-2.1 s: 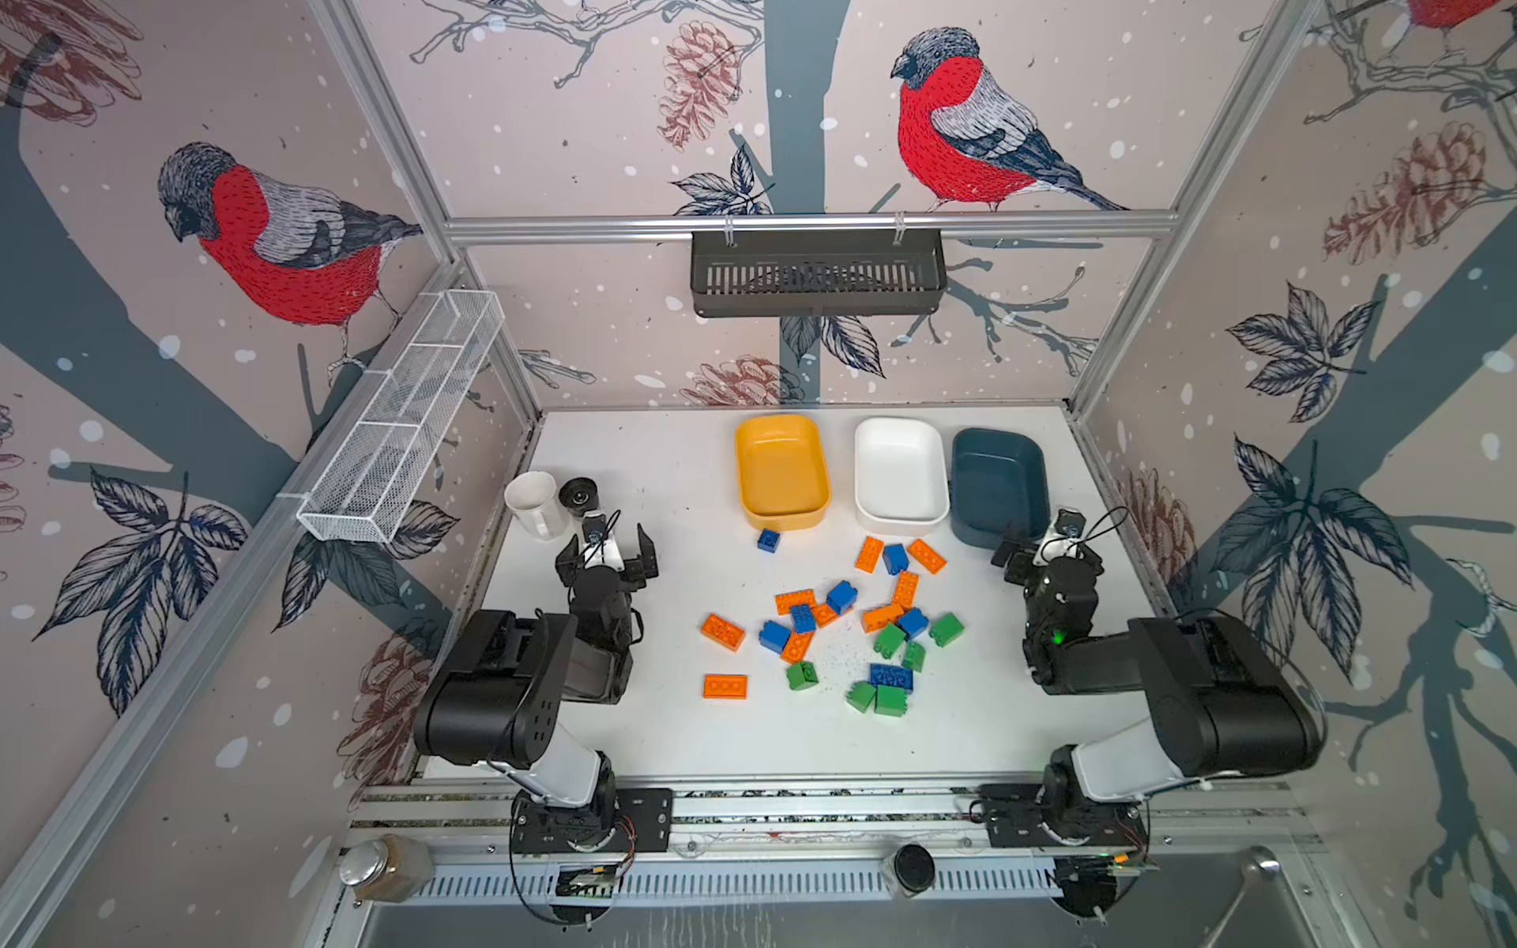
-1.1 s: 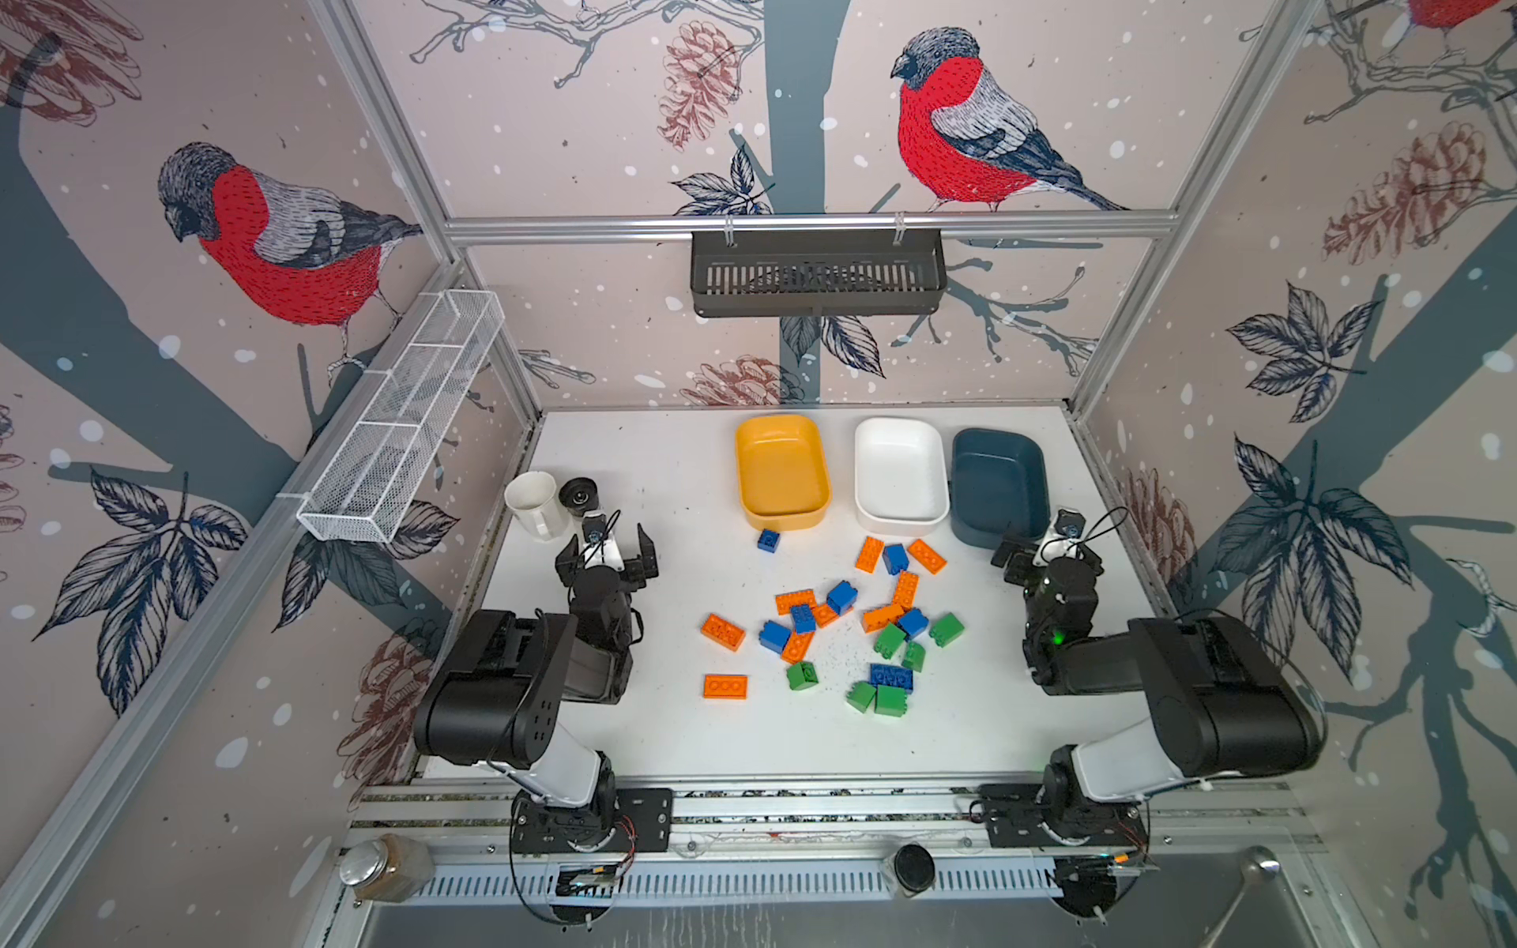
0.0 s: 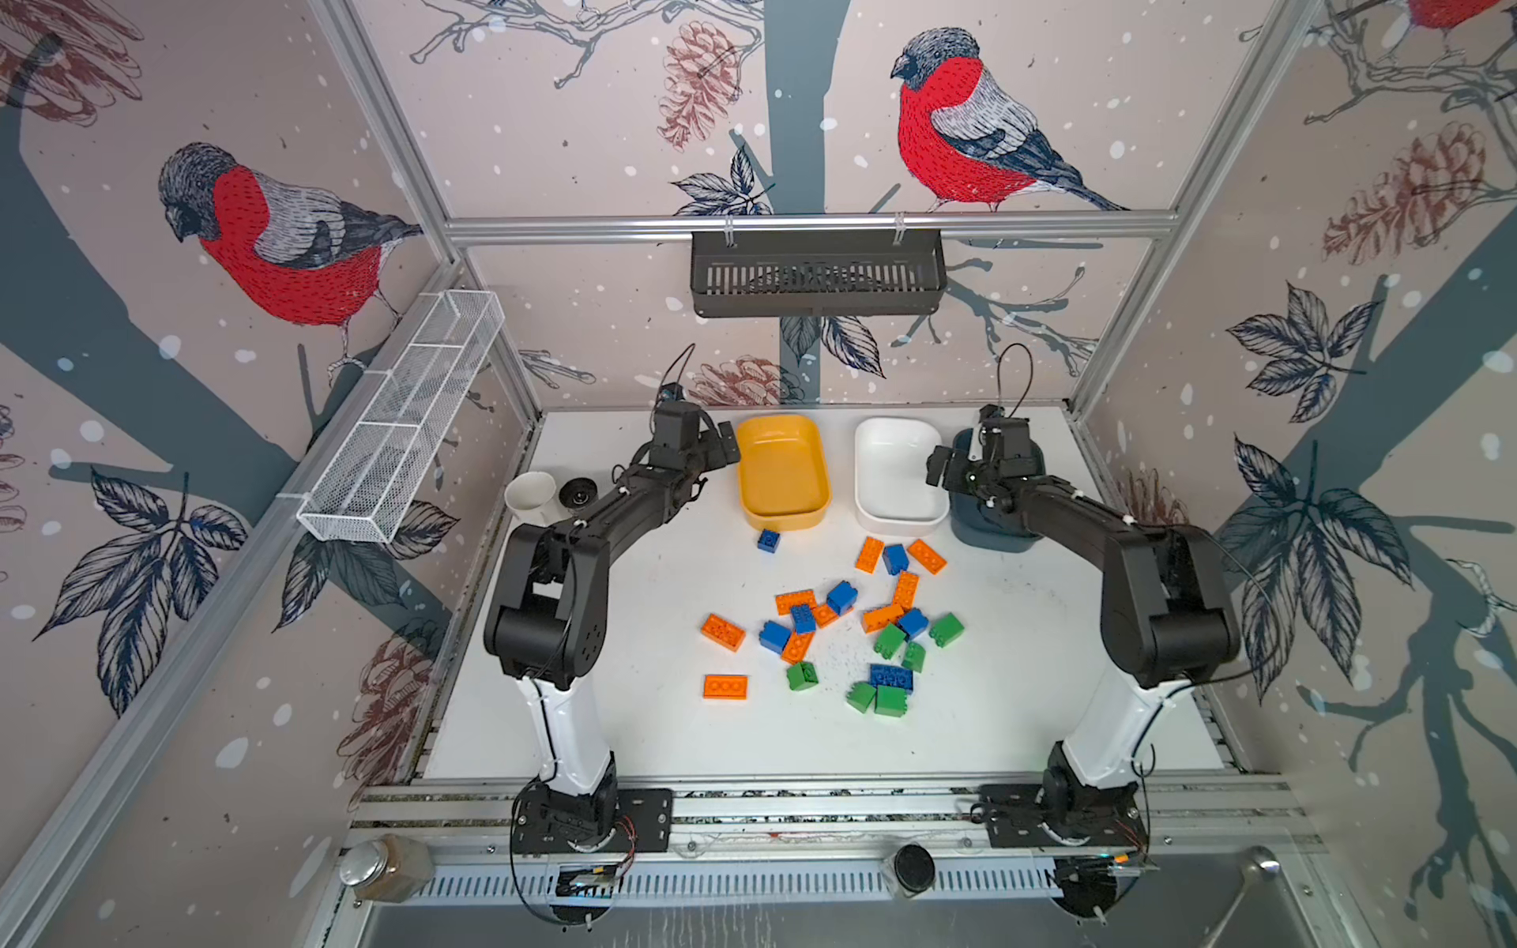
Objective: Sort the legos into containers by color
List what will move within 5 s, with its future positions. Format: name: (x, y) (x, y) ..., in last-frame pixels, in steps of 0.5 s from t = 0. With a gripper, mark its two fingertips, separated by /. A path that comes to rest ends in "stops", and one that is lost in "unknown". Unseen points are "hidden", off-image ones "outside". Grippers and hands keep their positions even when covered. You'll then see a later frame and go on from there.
yellow bin: (782, 469) (775, 469) (758, 469) (743, 480) (740, 489) stops
white bin: (901, 474) (886, 473) (849, 472) (832, 483) stops
dark teal bin: (998, 488) (982, 487) (941, 483) (928, 489) stops
left gripper: (728, 427)/(737, 457) (767, 454)/(764, 478) (751, 488)/(737, 500) (744, 509)/(728, 518) (744, 513)/(728, 523) (738, 508)/(721, 518) (730, 500)/(712, 512) (751, 493)/(733, 510) (774, 486)/(761, 506) (783, 480)/(772, 502) (789, 479)/(780, 501)
right gripper: (929, 481)/(936, 450) (895, 491)/(899, 460) (875, 502)/(877, 474) (864, 513)/(866, 486) (867, 514)/(869, 488) (862, 499)/(865, 471) (856, 480)/(858, 450) (866, 495)/(870, 462) (895, 575)/(903, 543) (901, 606)/(909, 575) (906, 612)/(911, 585)

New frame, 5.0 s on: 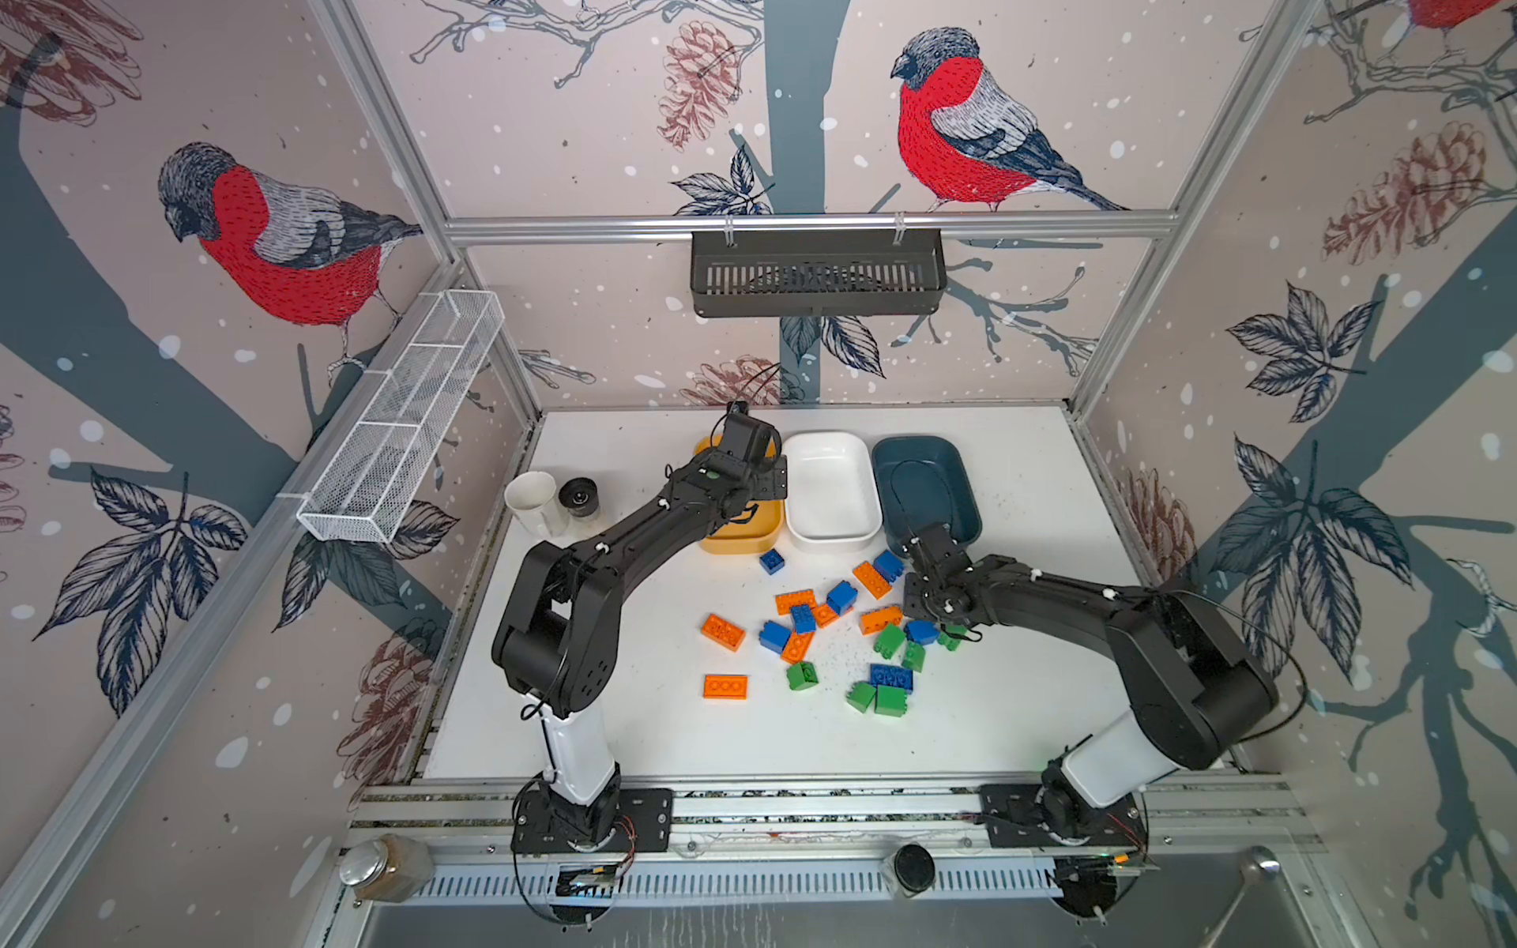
blue brick: (841, 595) (841, 595) (841, 595) (841, 595) hidden hidden hidden hidden hidden (842, 499) (851, 500)
left gripper: (787, 479)/(777, 500) (824, 487)/(819, 519) (857, 507)/(849, 541) (862, 528)/(849, 563) (863, 565)/(844, 596) (861, 585)/(841, 612) (859, 583)/(839, 608) (847, 511)/(833, 533) (853, 480)/(842, 501) (864, 468)/(847, 495) (861, 469)/(843, 498)
right gripper: (905, 611)/(910, 585) (920, 592)/(924, 563) (927, 537)/(932, 508) (914, 506)/(920, 476) (909, 504)/(917, 470) (922, 509)/(933, 474) (950, 513)/(963, 478) (948, 535)/(966, 500) (938, 554)/(953, 518) (904, 592)/(910, 555) (860, 635)/(853, 597)

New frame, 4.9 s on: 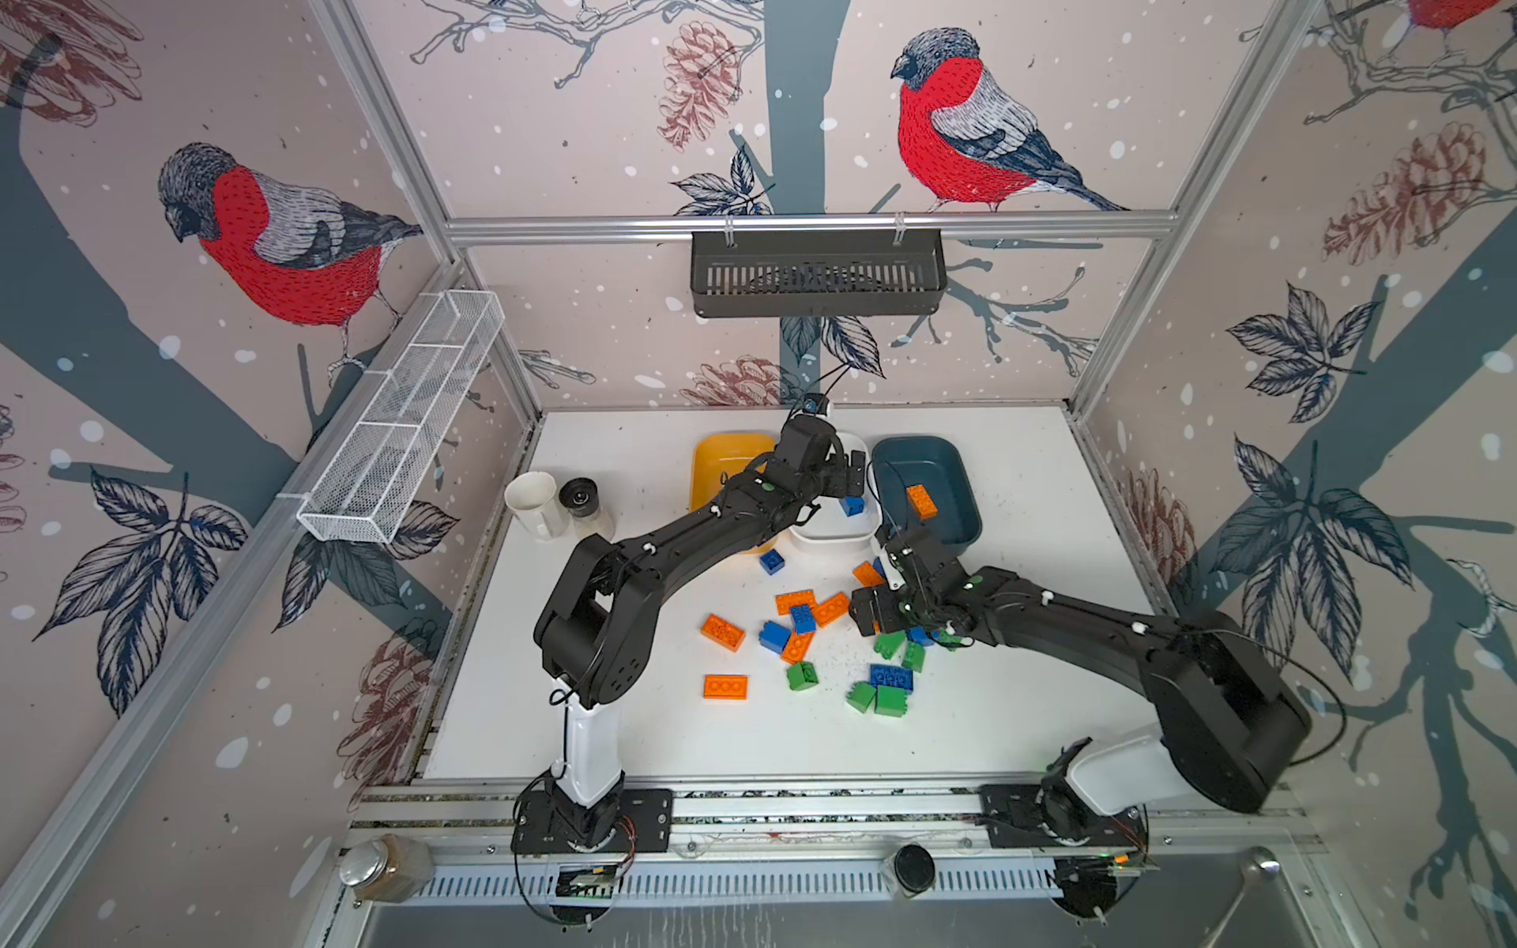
orange brick: (879, 616) hidden hidden hidden hidden (917, 524) stops
left gripper: (863, 469)/(844, 498) (853, 469)/(837, 498) (846, 472)/(830, 500) (836, 475)/(821, 503) (845, 501)/(829, 529) (870, 554)/(851, 586) (892, 607)/(866, 638) (906, 636)/(879, 663) (904, 638)/(882, 662) (890, 613)/(867, 637) (831, 550)/(815, 571)
right gripper: (860, 633)/(853, 595) (856, 647)/(849, 611) (863, 640)/(856, 609) (893, 591)/(891, 560) (911, 544)/(913, 515) (905, 519)/(910, 488) (914, 514)/(924, 480) (953, 527)/(967, 492) (966, 533)/(980, 497) (963, 526)/(978, 490) (937, 539)/(950, 503)

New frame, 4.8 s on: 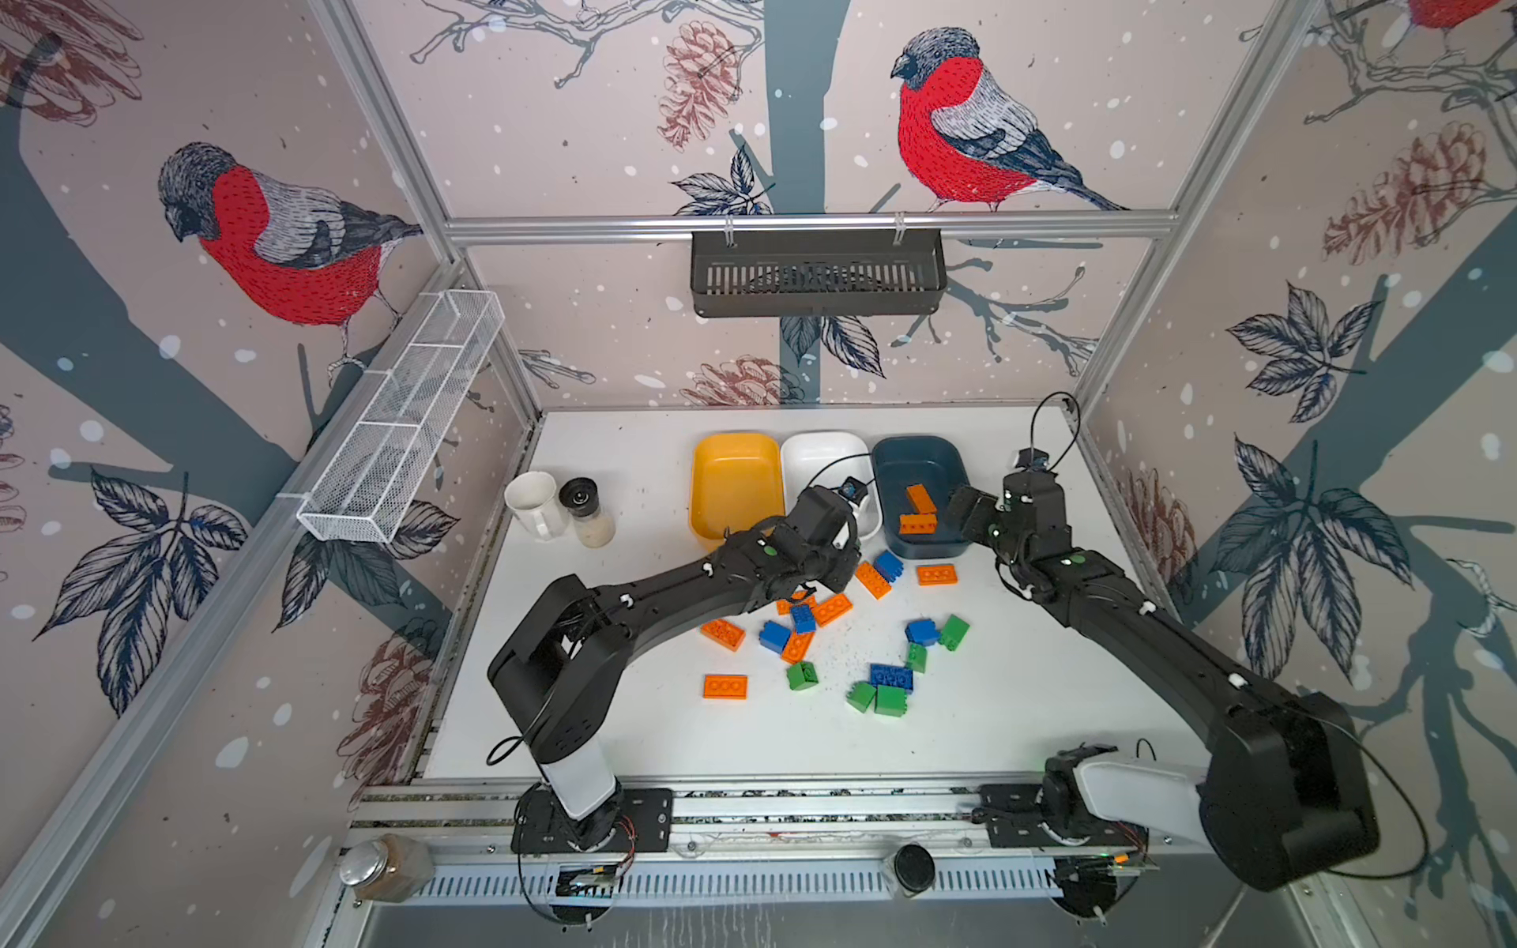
blue brick: (922, 630) (922, 630) (922, 630) hidden hidden hidden hidden hidden (815, 457) stops
left gripper: (856, 566)/(839, 590) (783, 516)/(766, 534) (769, 493)/(750, 510) (778, 484)/(753, 507) (780, 483)/(754, 507) (782, 483)/(756, 507) (784, 477)/(758, 497) (772, 483)/(748, 504) (760, 488)/(736, 511) stops
right gripper: (946, 524)/(960, 488) (921, 570)/(929, 532) (907, 623)/(904, 587) (901, 641)/(897, 603) (907, 646)/(902, 611) (908, 643)/(903, 609) (871, 587)/(864, 554) (830, 513)/(827, 479) (823, 521)/(816, 486) (848, 626)/(831, 591) (834, 638)/(815, 607)

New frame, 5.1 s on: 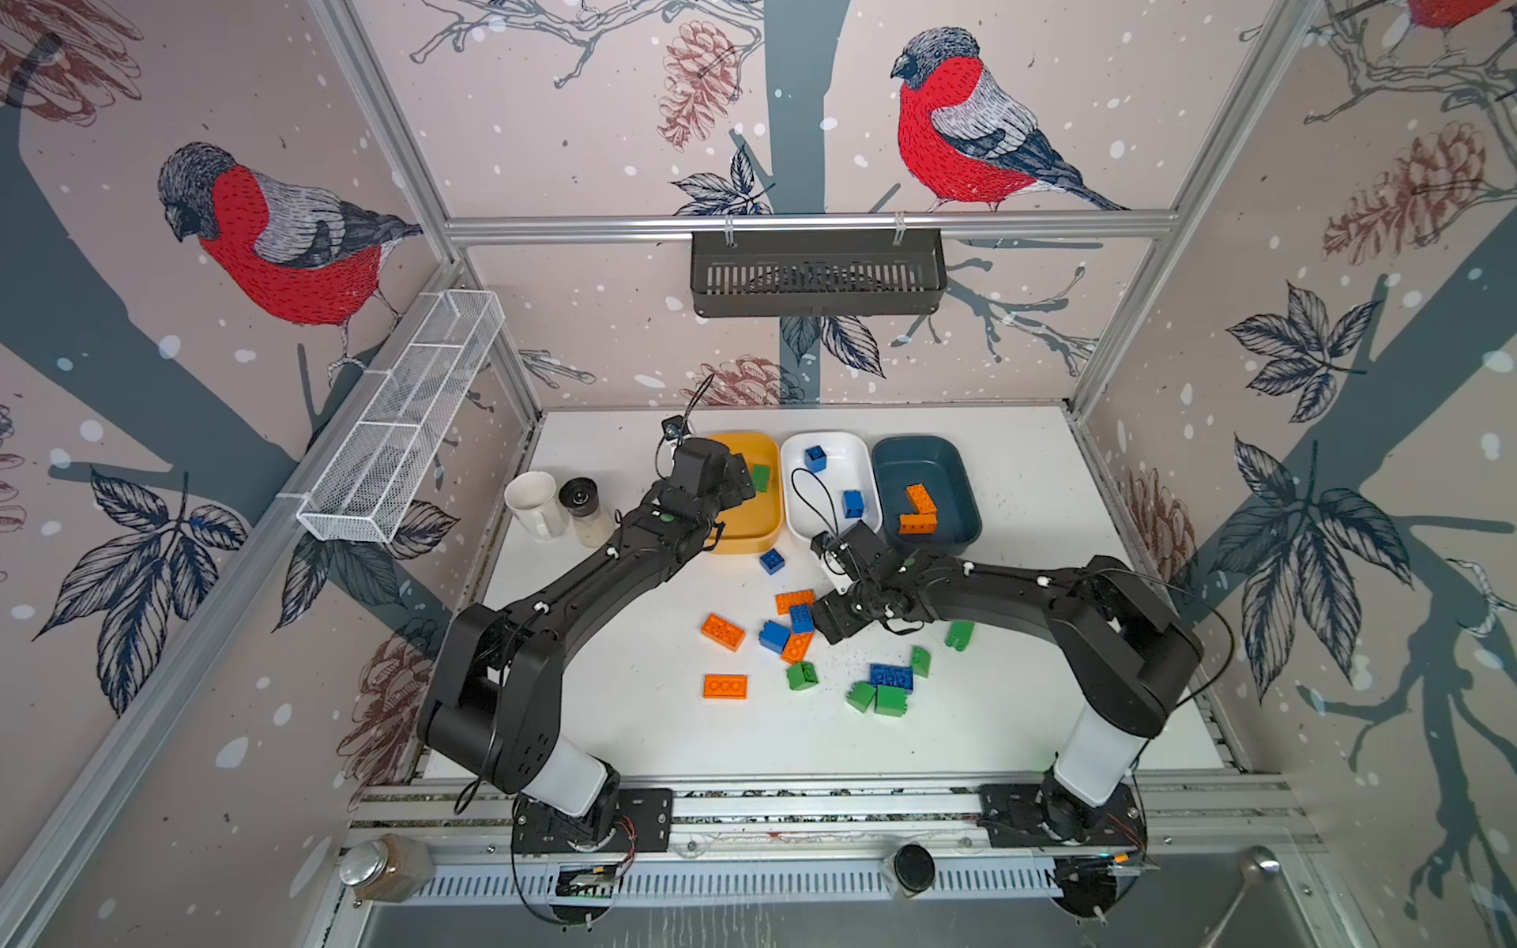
orange brick: hidden hidden hidden (853, 555) (876, 533) (899, 512) stops
left gripper: (754, 488)/(730, 512) (756, 488)/(732, 512) (768, 503)/(744, 525) (782, 529)/(756, 547) (798, 571)/(767, 580) (815, 613)/(778, 614) (816, 622)/(782, 622) (814, 623)/(786, 623) (820, 599)/(794, 601) (835, 535)/(809, 540) (846, 489)/(820, 498)
right gripper: (832, 640)/(813, 609) (832, 640)/(813, 609) (842, 617)/(825, 586) (855, 586)/(842, 554) (870, 545)/(868, 512) (886, 504)/(893, 471) (888, 495)/(897, 461) (887, 495)/(896, 460) (888, 500)/(897, 464) (892, 524)/(900, 488) (890, 572)/(889, 535)

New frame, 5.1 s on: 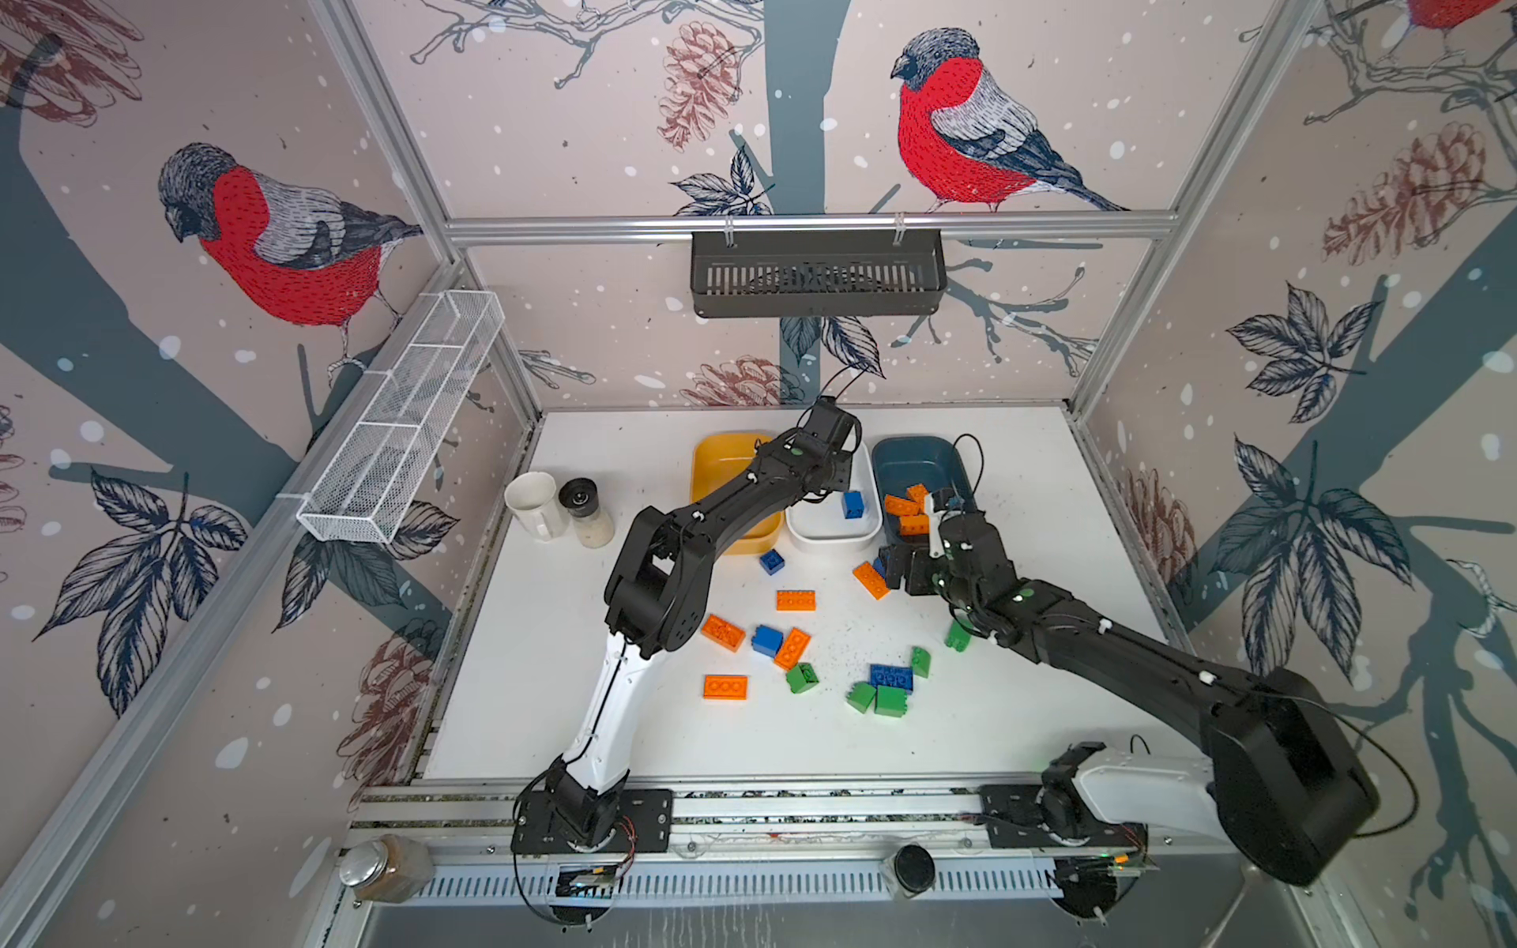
orange brick: (872, 578) (872, 578) hidden hidden hidden hidden hidden (934, 495) (941, 476) hidden hidden
left gripper: (849, 483)/(823, 493) (853, 481)/(815, 493) (849, 486)/(811, 495) (846, 486)/(808, 495) (844, 488)/(806, 498) (842, 491)/(804, 500) (847, 492)/(809, 501) (851, 493)/(813, 502) (851, 504)/(815, 515) (824, 538)/(787, 551) (804, 564)/(766, 581)
right gripper: (889, 588)/(884, 550) (853, 623)/(839, 588) (841, 611)/(832, 576) (844, 612)/(837, 576) (851, 617)/(846, 582) (860, 626)/(853, 592) (887, 588)/(885, 556) (914, 551)/(916, 519) (925, 513)/(932, 482) (915, 506)/(924, 474) (908, 500)/(917, 467)

